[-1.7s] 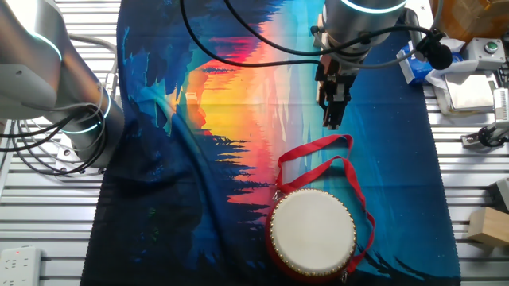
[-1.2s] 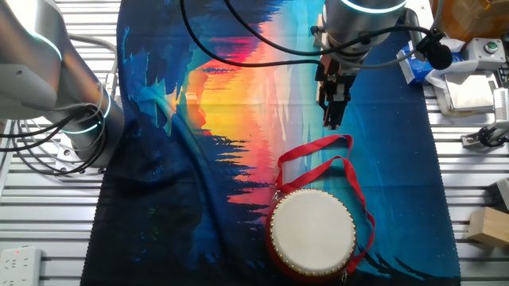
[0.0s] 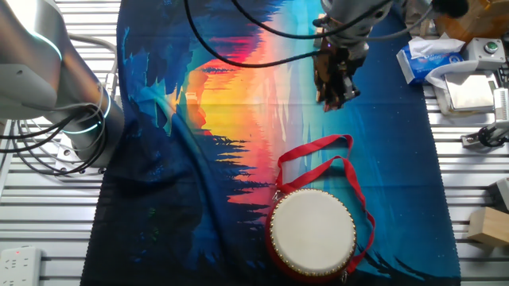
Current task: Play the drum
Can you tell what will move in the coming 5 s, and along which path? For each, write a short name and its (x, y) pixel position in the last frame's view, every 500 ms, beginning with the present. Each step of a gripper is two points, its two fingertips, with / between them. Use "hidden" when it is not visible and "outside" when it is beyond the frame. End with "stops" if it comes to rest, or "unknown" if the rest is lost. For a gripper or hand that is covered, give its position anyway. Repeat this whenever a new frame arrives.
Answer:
gripper: (322, 101)/(328, 109) (324, 104)/(324, 104) (325, 103)/(325, 103) (325, 104)/(325, 104) (325, 103)/(325, 103) (324, 104)/(324, 104) (325, 103)/(325, 103) (325, 95)/(325, 95) (320, 72)/(320, 72) (318, 71)/(321, 72) (310, 74)/(323, 79)

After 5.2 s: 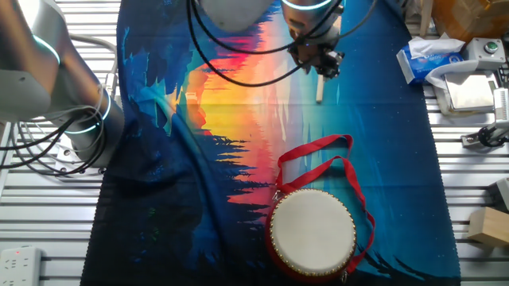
gripper: (309, 72)/(323, 78) (319, 73)/(334, 76) (324, 74)/(333, 76) (322, 75)/(336, 77) (322, 73)/(336, 76) (326, 76)/(340, 79) (331, 84)/(346, 86) (318, 71)/(332, 76) (316, 71)/(338, 78) stops

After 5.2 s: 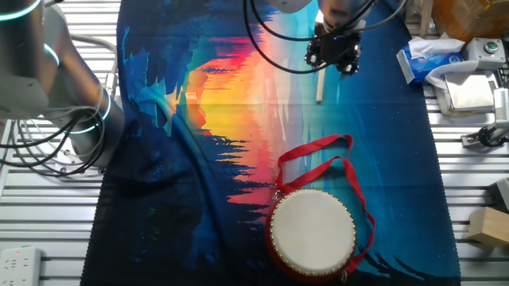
wooden drumstick: (323, 62) (323, 62) (323, 62) (323, 62) (323, 62) (328, 63) (331, 60) (334, 60) (336, 67) (334, 80) (332, 94)
gripper: (317, 73)/(339, 79) (317, 74)/(339, 80) (317, 77)/(339, 83) (313, 79)/(335, 85) (313, 80)/(333, 86) (318, 83)/(328, 86) (321, 81)/(325, 83) (320, 82)/(324, 84) (319, 86)/(322, 89) (312, 92)/(313, 95) (305, 96)/(305, 100)

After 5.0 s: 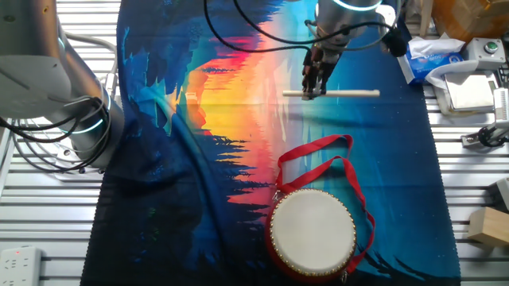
wooden drumstick: (332, 94) (324, 106) (321, 117) (318, 129) stops
gripper: (305, 96)/(305, 100) (299, 103)/(298, 106) (300, 100)/(298, 110) (299, 97)/(298, 111) (296, 96)/(301, 111) (296, 100)/(302, 106) (292, 100)/(306, 104) (291, 103)/(307, 99) (290, 107)/(301, 96) (288, 110)/(294, 96) (288, 108)/(290, 101)

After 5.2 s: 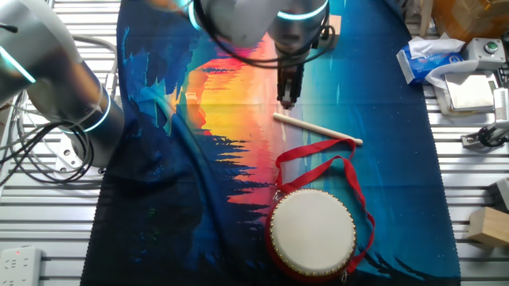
wooden drumstick: (318, 129) (318, 129) (318, 129) (318, 129) (318, 129) (318, 129) (318, 131) (320, 132) (324, 130) (329, 127) (333, 123)
gripper: (289, 108)/(290, 101) (291, 111)/(293, 105) (288, 117)/(292, 107) (290, 124)/(294, 111) (290, 124)/(294, 115) (291, 124)/(294, 118) (291, 123)/(293, 119) (292, 122)/(294, 118) (299, 118)/(302, 114) (299, 109)/(302, 105) (307, 104)/(310, 101)

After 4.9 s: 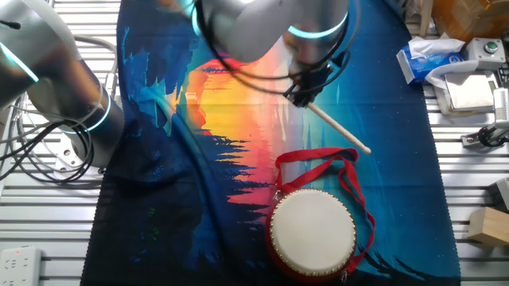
wooden drumstick: (333, 124) (332, 125) (331, 128) (326, 131) (322, 133) (326, 128) (324, 124) (320, 121) (317, 119) (317, 119) (313, 117)
gripper: (305, 106)/(309, 103) (311, 100)/(315, 98) (314, 99)/(319, 97) (318, 99)/(323, 98) (314, 103)/(319, 102) (319, 92)/(324, 90) (321, 86)/(326, 86) stops

